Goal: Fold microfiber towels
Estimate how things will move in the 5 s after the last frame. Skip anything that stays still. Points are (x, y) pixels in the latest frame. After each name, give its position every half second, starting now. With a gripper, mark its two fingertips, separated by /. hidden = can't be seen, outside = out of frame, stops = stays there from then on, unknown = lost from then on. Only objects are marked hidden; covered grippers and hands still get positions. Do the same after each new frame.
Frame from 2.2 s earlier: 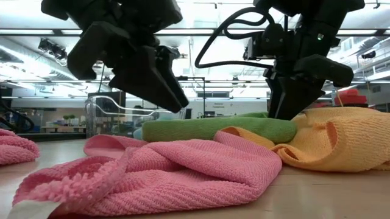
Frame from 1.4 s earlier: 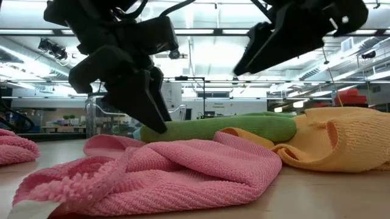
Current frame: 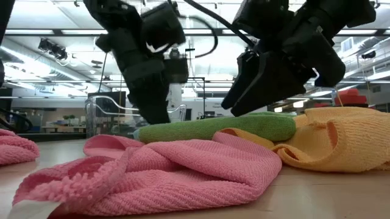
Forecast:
green microfiber towel: (217, 132) (215, 132) (212, 133) (210, 133) (207, 133) (197, 134) (175, 136) (149, 137) (144, 137) stops
pink microfiber towel: (152, 175) (152, 176) (151, 176) (151, 176) (150, 178) (149, 179) (154, 182) (167, 184) stops
robot's left gripper: (169, 139)/(169, 136) (168, 149)/(170, 148) (169, 132)/(169, 132) (160, 125)/(160, 124) (159, 124)/(159, 123) (150, 123)/(149, 123) (121, 131)/(121, 131) (86, 132)/(86, 131) (82, 132)/(77, 126) (169, 91)/(167, 85) (194, 121)/(194, 123)
robot's right gripper: (233, 114)/(223, 107) (267, 149)/(251, 140) (252, 129)/(236, 121) (217, 93)/(209, 91) (199, 99)/(195, 99) (193, 122)/(188, 123) (208, 133)/(202, 134) (213, 92)/(198, 96) (220, 100)/(204, 99) (214, 95)/(201, 97) (248, 123)/(236, 118)

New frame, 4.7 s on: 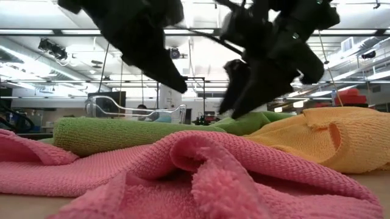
green microfiber towel: (144, 137) (141, 138) (138, 140) (136, 140) (136, 140) (136, 140) (136, 140) (136, 140) (136, 141) (136, 140) (135, 137)
robot's left gripper: (187, 93)/(185, 90) (186, 134)/(184, 137) (147, 148)/(148, 150) (142, 107)/(140, 107) (101, 110)/(81, 111) (100, 127)/(58, 144) (93, 143)/(51, 166) (88, 137)/(51, 155) (83, 155)/(53, 173) (68, 160)/(66, 161) (57, 145)/(55, 146)
robot's right gripper: (232, 116)/(219, 112) (249, 121)/(236, 115) (246, 119)/(235, 114) (247, 119)/(235, 114) (243, 121)/(233, 115) (240, 119)/(230, 113) (238, 117)/(228, 112) (236, 116)/(227, 111) (237, 115)/(227, 110) (234, 111)/(224, 108) (210, 87)/(203, 90)

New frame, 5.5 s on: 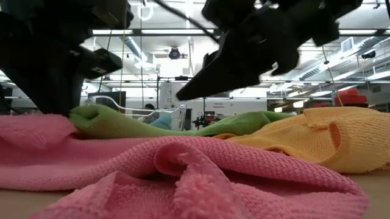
green microfiber towel: (135, 133) (147, 129) (159, 124) (172, 118) (181, 111) (183, 110) (181, 111) (178, 111) (177, 112) (183, 114) (213, 122)
pink microfiber towel: (166, 179) (166, 175) (169, 171) (176, 168) (183, 165) (182, 165) (180, 168) (177, 171) (167, 173) (148, 172) (167, 169)
robot's left gripper: (69, 130)/(66, 130) (87, 130)/(85, 130) (128, 116)/(127, 115) (155, 102)/(154, 101) (170, 89)/(169, 87) (166, 83)/(164, 78) (110, 119)/(74, 98) (107, 149)/(96, 150) outside outside (92, 105)/(43, 89)
robot's right gripper: (181, 97)/(177, 98) (167, 103)/(164, 92) (179, 114)/(171, 92) (182, 111)/(173, 85) (176, 109)/(168, 90) (176, 110)/(173, 104) (177, 113)/(175, 109) (177, 113)/(175, 109) (178, 114)/(176, 110) (179, 114)/(176, 111) (208, 141)/(202, 139)

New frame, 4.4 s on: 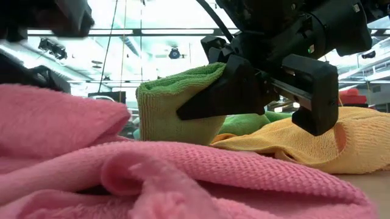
green microfiber towel: (177, 113) (207, 120) (231, 128) (241, 133) (241, 133) (240, 133) (234, 130) (231, 131) (216, 119) (207, 118) (203, 115)
pink microfiber towel: (144, 173) (163, 170) (180, 166) (189, 163) (189, 163) (189, 163) (187, 164) (186, 165) stops
robot's left gripper: outside (53, 106)/outside (160, 106)/(152, 109) (179, 109)/(167, 126) (185, 122)/(171, 138) (189, 121)/(179, 134) (186, 122)/(186, 123) (152, 134)/(152, 134) (149, 147)/(147, 149) (143, 165)/(140, 169) (139, 166)/(132, 174)
robot's right gripper: (178, 114)/(176, 110) (197, 130)/(192, 128) (248, 161)/(238, 159) (252, 167)/(242, 165) (251, 166)/(242, 164) (250, 165)/(240, 163) (245, 164)/(235, 162) (236, 163)/(228, 161) (230, 129)/(223, 129) (215, 123)/(210, 124) (209, 118)/(204, 120)

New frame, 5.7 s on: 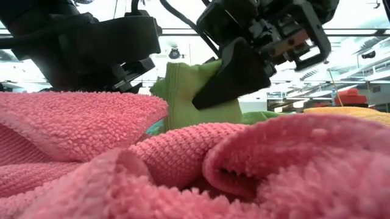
green microfiber towel: (198, 109) (185, 100) (178, 108) (175, 114) (173, 120) (175, 124) (194, 117) (212, 113) (221, 118) (229, 123) (230, 123)
robot's left gripper: (131, 164)/(129, 167) (137, 158)/(136, 160) (142, 154)/(141, 156) (149, 148)/(144, 156) (112, 143)/(103, 152) (113, 142)/(109, 146) (114, 118)/(112, 120) (154, 119)/(154, 120) (174, 125)/(169, 134) (182, 127)/(171, 146) (181, 136)/(173, 149)
robot's right gripper: (192, 103)/(188, 105) (181, 87)/(177, 90) (167, 98)/(164, 100) (158, 103)/(156, 104) (161, 127)/(159, 127) (161, 124)/(158, 126) (181, 96)/(175, 107) (236, 110)/(222, 120) (251, 140)/(224, 148) (258, 142)/(225, 151) (260, 143)/(227, 152)

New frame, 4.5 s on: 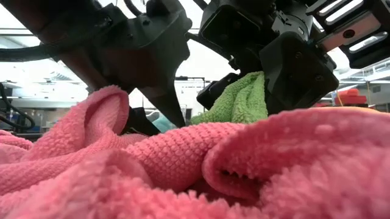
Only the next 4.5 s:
green microfiber towel: (229, 123) (230, 123) (230, 123) (218, 121) (211, 122) (206, 123) (199, 117) (208, 117) (207, 116) (205, 116)
pink microfiber towel: (196, 170) (196, 170) (196, 170) (194, 170) (193, 171) (193, 172) (186, 170) (186, 173) stops
robot's left gripper: (182, 127)/(171, 146) (181, 136)/(173, 149) (183, 140)/(179, 146) (170, 124)/(170, 125) (153, 136)/(152, 138) (141, 156)/(137, 161) (136, 151)/(129, 160) (126, 106)/(121, 110) (189, 102)/(190, 106) (170, 113)/(176, 119)
robot's right gripper: (258, 142)/(225, 151) (260, 143)/(227, 152) (264, 140)/(229, 151) (252, 139)/(220, 149) (230, 137)/(207, 147) (231, 139)/(209, 148) (218, 107)/(202, 115) (229, 115)/(222, 117) (233, 117)/(226, 119) (226, 114)/(220, 115)

